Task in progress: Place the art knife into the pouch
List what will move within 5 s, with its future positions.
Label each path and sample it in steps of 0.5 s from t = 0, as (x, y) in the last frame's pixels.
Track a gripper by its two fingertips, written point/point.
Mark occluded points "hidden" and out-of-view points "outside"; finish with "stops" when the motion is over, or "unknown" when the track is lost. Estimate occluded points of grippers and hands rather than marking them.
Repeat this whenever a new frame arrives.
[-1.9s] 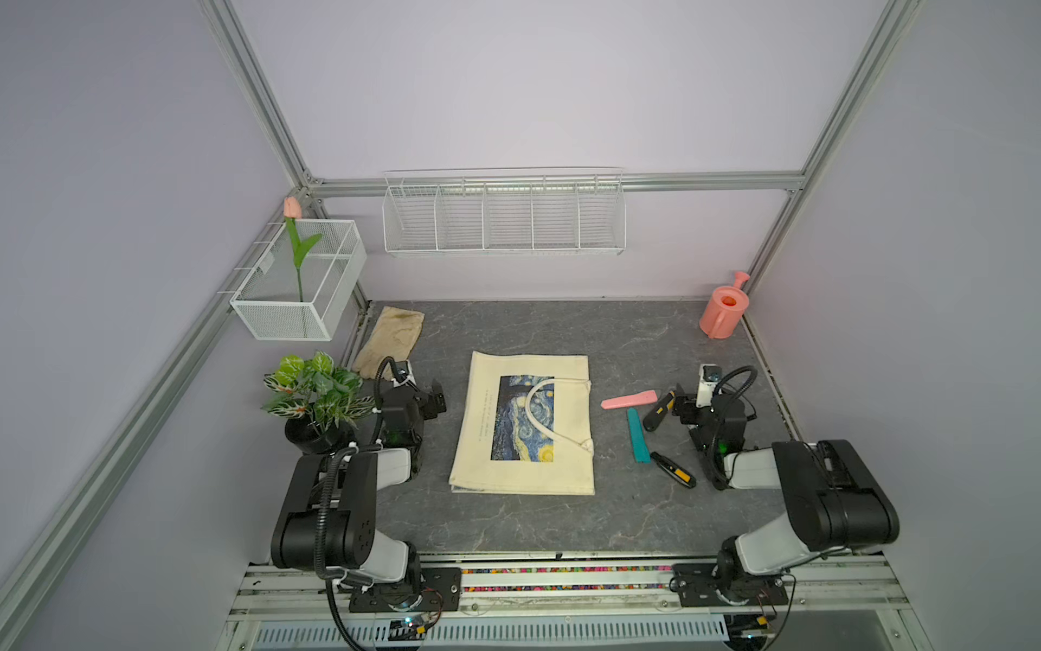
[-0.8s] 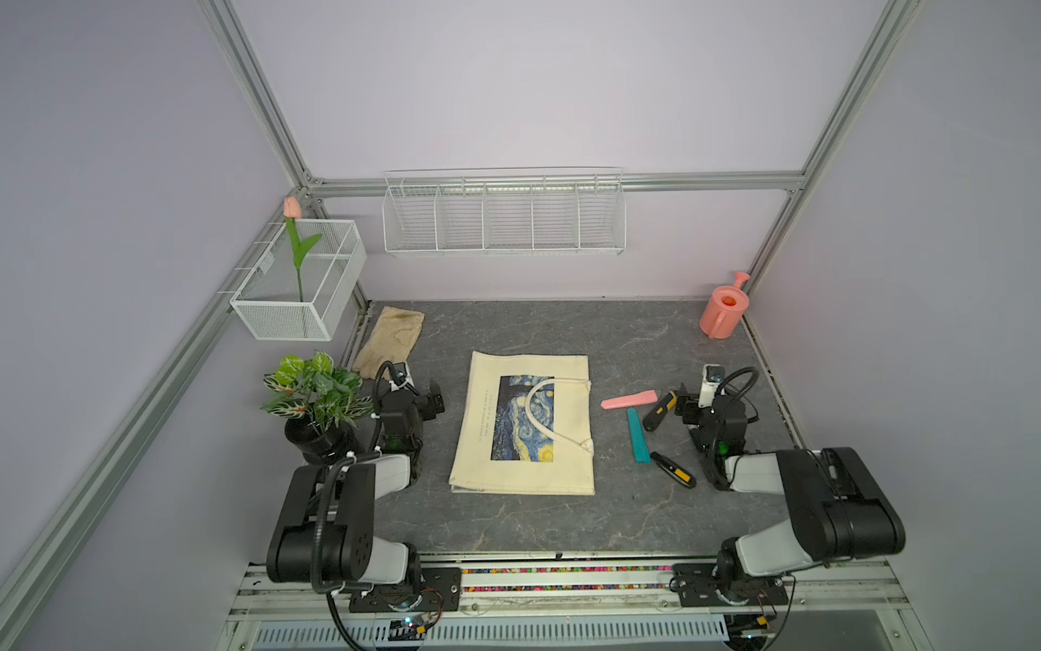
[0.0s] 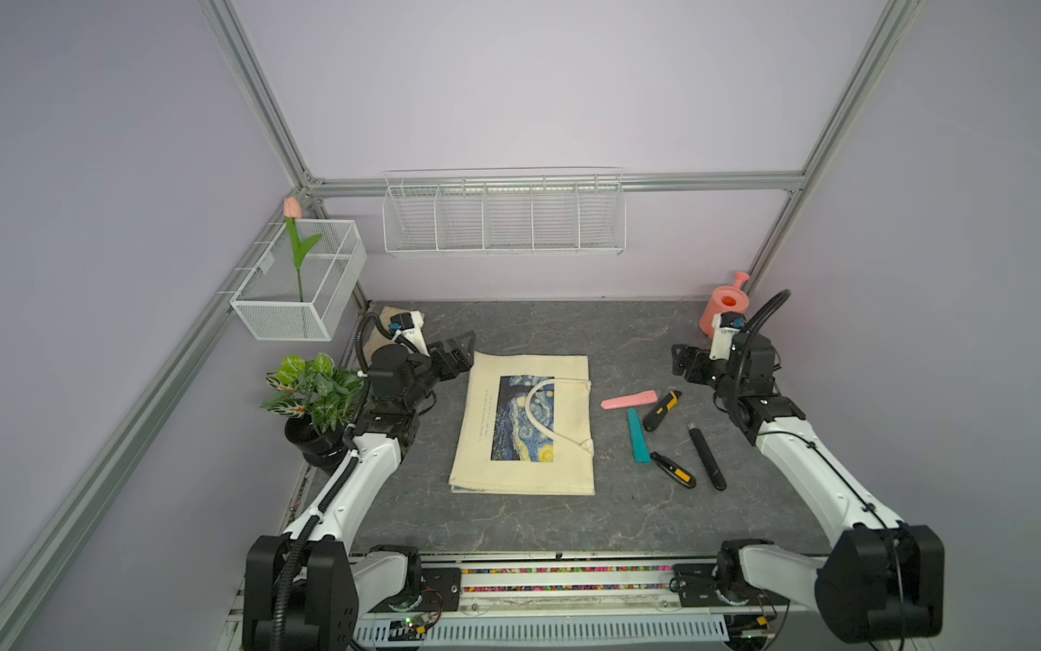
cream tote bag with blue print: (525, 423) (525, 423) (525, 423) (525, 423) (522, 422) (521, 421) (540, 416) (552, 411) (555, 407) (562, 399) (569, 392)
robot's left gripper: (444, 344)/(473, 334) (534, 358)/(573, 366) (575, 391)/(610, 403) (567, 405)/(594, 415) (573, 411)/(587, 416) (579, 416)/(580, 416) (582, 400)/(582, 400) (582, 360)/(583, 360) (581, 360)/(582, 360) (585, 359)/(587, 360) (584, 360)/(611, 368)
robot's right gripper: (673, 347)/(707, 353) (664, 368)/(694, 378) (664, 381)/(696, 392) (664, 382)/(696, 392) (664, 382)/(695, 393) (663, 383)/(694, 394) (653, 385)/(682, 396) (620, 385)/(640, 397) (596, 388)/(613, 399) (591, 389)/(592, 389) (593, 381)/(595, 381)

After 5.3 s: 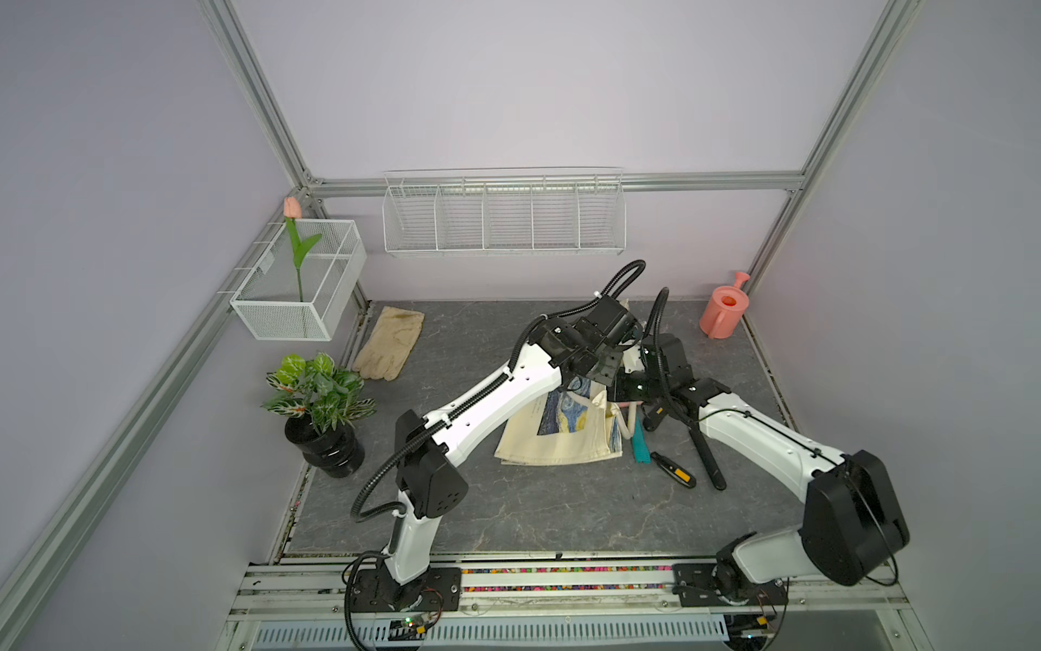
cream tote bag with blue print: (571, 394) (574, 402) (581, 404) (595, 386) (596, 362) (580, 369) (574, 374) stops
robot's left gripper: (585, 358)/(612, 368) (584, 350)/(613, 359) (595, 370)/(607, 374) (584, 367)/(584, 368) (508, 341)/(509, 342) (494, 355)/(496, 355) (513, 358)/(514, 358) (523, 352)/(524, 353) (525, 353)/(526, 353) (528, 345)/(529, 345) (510, 324)/(511, 324)
robot's right gripper: (594, 381)/(596, 381) (595, 385)/(596, 385) (600, 384)/(601, 383) (619, 380)/(620, 380) (659, 357)/(662, 357) (654, 353)/(657, 353) (628, 324)/(659, 320) (562, 324)/(587, 309) (531, 374)/(556, 363) (523, 402)/(547, 388) (525, 408)/(549, 397)

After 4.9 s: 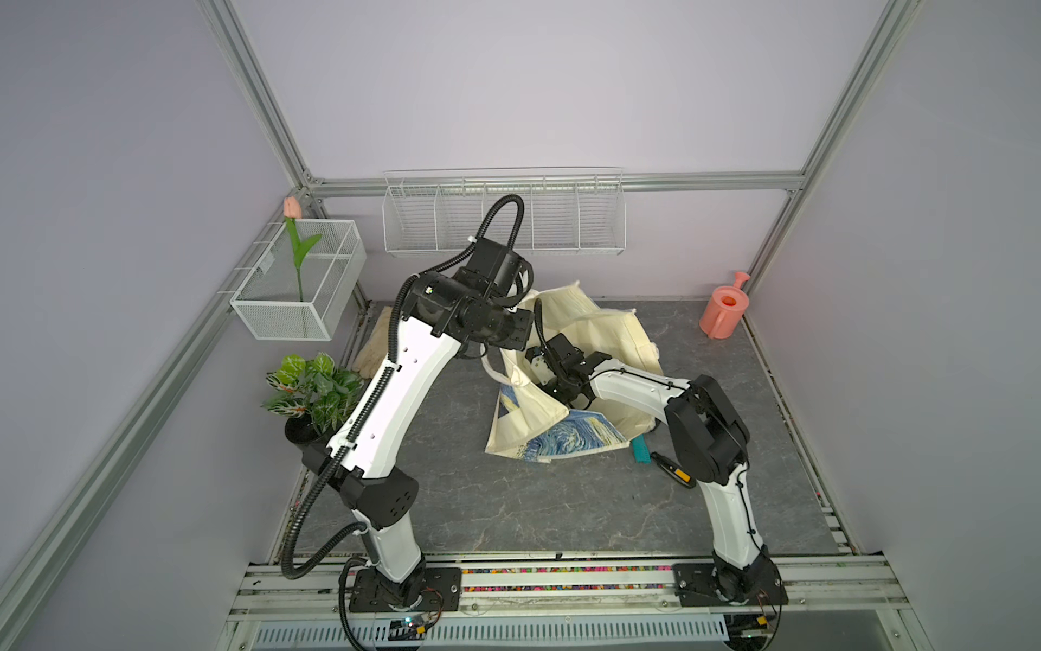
cream tote bag with blue print: (573, 376) (555, 380) (545, 389) (535, 382) (537, 375) (539, 375) (541, 375) (543, 370) stops
teal utility knife: (638, 436) (638, 436) (638, 436) (638, 436) (638, 436) (638, 436) (637, 436) (635, 436) (633, 427) (628, 405) (577, 379)
robot's left gripper: (518, 334)/(519, 334) (492, 315)/(493, 315) (512, 314)/(513, 314) (522, 317)/(523, 317) (531, 312)/(532, 312) (531, 314)/(532, 314) (532, 316)/(533, 316) (537, 304)/(538, 305) (540, 309)/(541, 310) (543, 312)/(544, 313) (551, 318)/(552, 319)
robot's right gripper: (524, 409)/(548, 398) (521, 402)/(544, 392) (493, 402)/(515, 397) (496, 403)/(519, 396) (558, 384)/(587, 373) (619, 424)/(653, 427) (621, 436)/(646, 439) (626, 431)/(637, 432) (632, 425)/(644, 426) (619, 400)/(631, 401) (570, 376)/(581, 376)

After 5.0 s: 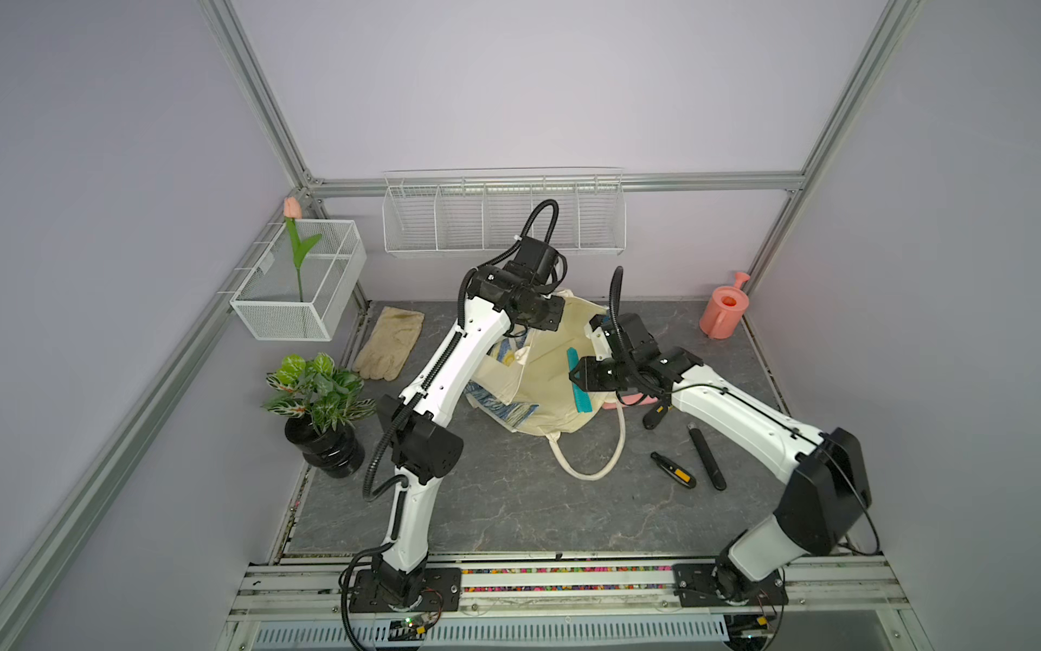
cream tote bag with blue print: (550, 368) (574, 362) (588, 360) (558, 370) (555, 371) stops
teal utility knife: (577, 379) (564, 363) (553, 350) hidden hidden hidden hidden hidden hidden hidden hidden
black and yellow utility knife: (660, 410) (660, 410) (660, 410) (660, 410) (660, 410) (660, 410) (660, 410) (659, 409) (656, 408) (655, 395) (658, 370)
robot's left gripper: (551, 318)/(552, 319) (560, 336)/(561, 337) (534, 331)/(535, 331) (519, 320)/(520, 321) (537, 323)/(538, 323) stops
robot's right gripper: (570, 376)/(581, 376) (559, 354)/(571, 354) (537, 357)/(548, 358) (511, 371)/(521, 373) (511, 386)/(533, 388) (573, 342)/(601, 344) (645, 415)/(676, 423) (645, 415)/(673, 422) (645, 409)/(667, 415) (655, 415)/(668, 419) (656, 376)/(670, 380)

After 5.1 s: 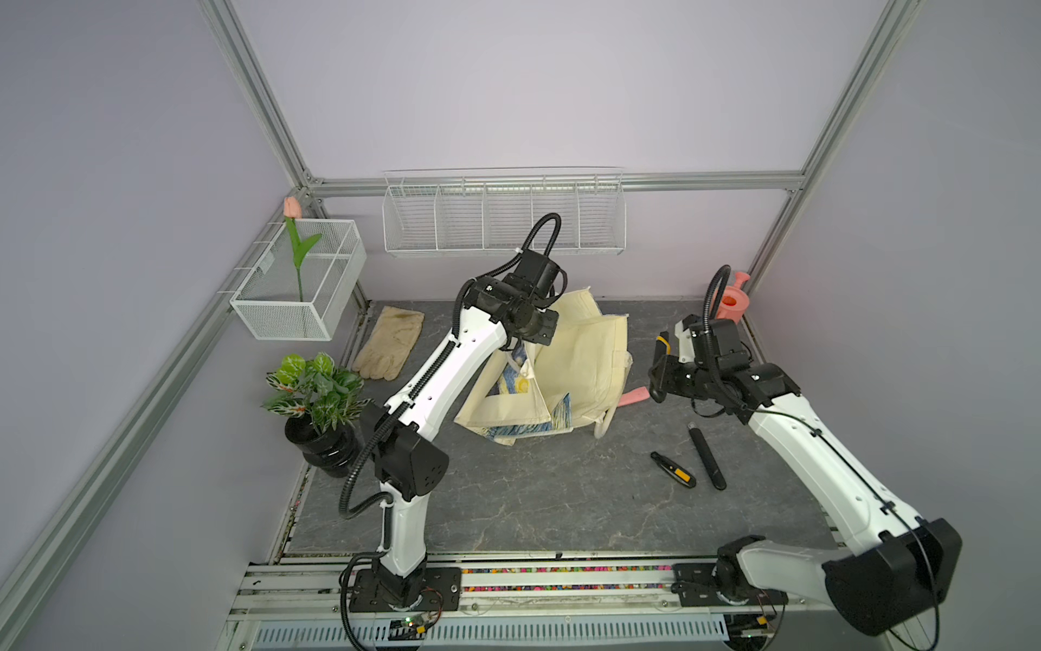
cream tote bag with blue print: (550, 371) (551, 374) (564, 377) (584, 369) (577, 371) (568, 375) (562, 381) (558, 379) stops
black and yellow utility knife: (659, 366) (594, 358) (568, 360) (569, 361) hidden hidden hidden hidden hidden hidden hidden
robot's right gripper: (649, 372)/(663, 376) (582, 369)/(594, 370) (549, 365)/(560, 366) (535, 388)/(548, 389) (528, 389)/(540, 390) (507, 392)/(519, 394) (491, 387)/(513, 392) (525, 386)/(553, 390) (619, 383)/(653, 391) (689, 423)/(723, 444) (690, 449)/(721, 467)

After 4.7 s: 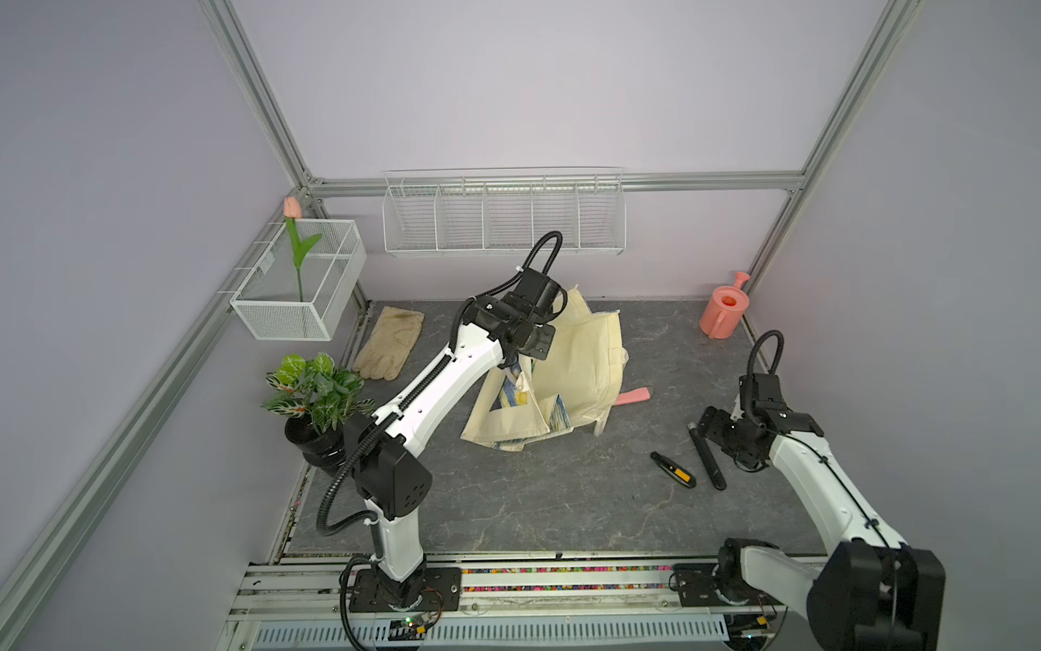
slim black art knife: (708, 456) (705, 457) (702, 457) (698, 456) (689, 444) (688, 443) (661, 405) (625, 366) (580, 377) (542, 377) (534, 379)
robot's right gripper: (697, 430)/(731, 451) (690, 451)/(720, 467) (686, 458)/(713, 470) (689, 453)/(706, 460) (682, 440)/(696, 445) (681, 440)/(693, 443) (670, 407)/(682, 410) (616, 362)/(628, 363) (561, 376)/(573, 375) (536, 384)/(546, 384) (522, 395)/(532, 395)

